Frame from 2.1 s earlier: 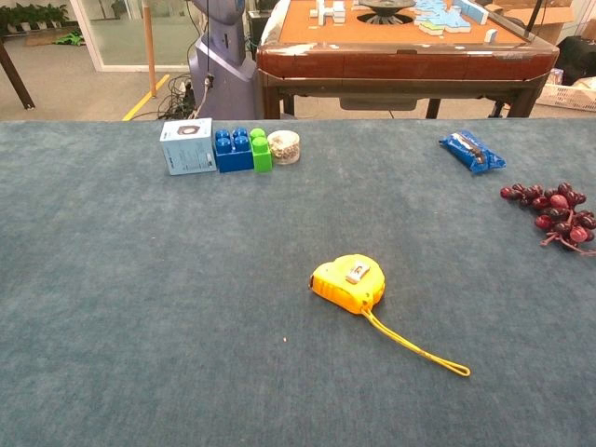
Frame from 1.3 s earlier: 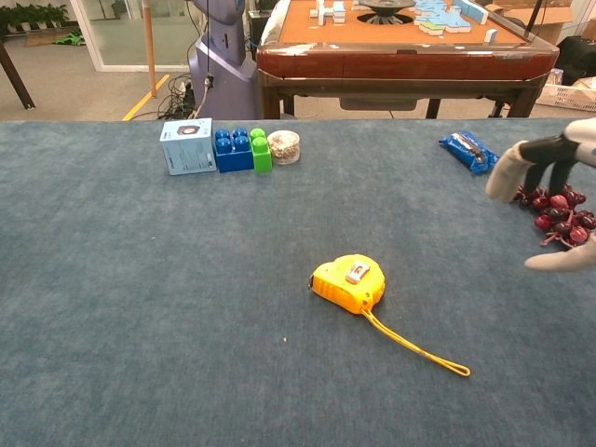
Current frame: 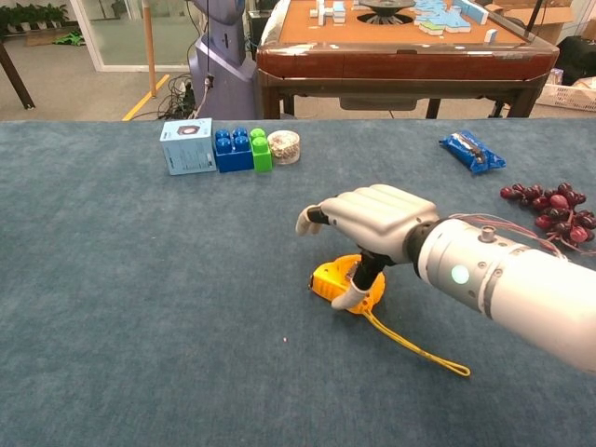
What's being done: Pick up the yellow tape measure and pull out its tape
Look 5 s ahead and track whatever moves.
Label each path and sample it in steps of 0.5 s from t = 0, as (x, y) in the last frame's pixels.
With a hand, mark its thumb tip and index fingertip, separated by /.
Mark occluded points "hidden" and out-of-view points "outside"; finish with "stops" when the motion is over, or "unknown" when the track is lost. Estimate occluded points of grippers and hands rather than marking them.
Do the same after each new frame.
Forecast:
yellow tape measure: (350, 284) (364, 277) (372, 276) (370, 274) (368, 272) (368, 270) (367, 271) (364, 268) (353, 238) (318, 193) (277, 188)
left robot hand: outside outside outside outside outside outside outside outside outside (67, 205)/(88, 109) (145, 199)/(154, 111)
right robot hand: (333, 305)/(300, 233) (374, 299)/(340, 228) (394, 297)/(352, 230) (379, 297)/(334, 230) (371, 298)/(330, 231) (383, 299)/(342, 234) (384, 299)/(345, 239) (371, 291)/(343, 241) (357, 262)/(336, 213) (317, 218)/(308, 168) (271, 210)/(273, 161)

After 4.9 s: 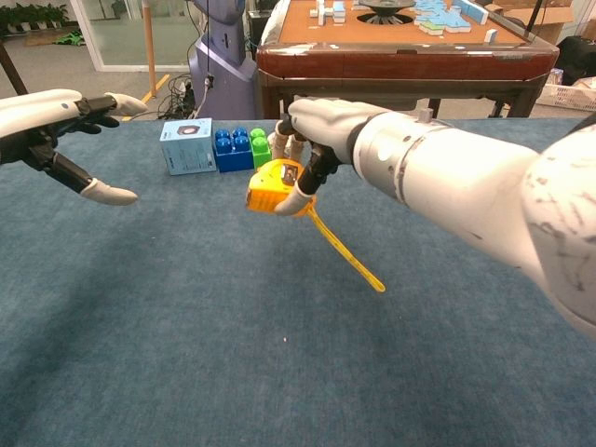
yellow tape measure: (282, 187) (257, 189) (242, 188) (235, 189) (232, 191) (233, 190) (236, 191) (239, 191) (242, 190) (247, 190) (251, 184)
left robot hand: (136, 197)/(146, 109) (179, 202)/(181, 118) (205, 195)/(198, 117) (217, 195)/(207, 119) (218, 195)/(207, 121) (215, 197)/(204, 125) (210, 195)/(196, 124) (195, 188)/(183, 125) (180, 178)/(174, 129) (171, 171)/(175, 160) (169, 173)/(167, 167)
right robot hand: (277, 210)/(277, 160) (249, 210)/(257, 162) (234, 208)/(246, 162) (225, 208)/(239, 163) (223, 211)/(236, 164) (223, 209)/(238, 163) (226, 210)/(240, 165) (230, 210)/(244, 165) (233, 209)/(247, 165) (237, 209)/(251, 165) (242, 203)/(256, 160)

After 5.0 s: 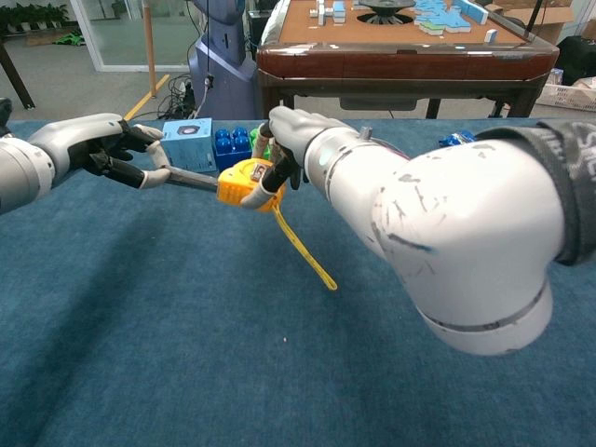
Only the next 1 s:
yellow tape measure: (251, 184) (258, 184) (281, 187)
left robot hand: (169, 173)/(167, 167) (163, 169)/(161, 163) (138, 161)/(139, 156)
right robot hand: (242, 203)/(256, 160) (249, 202)/(262, 159) (275, 206)/(283, 162)

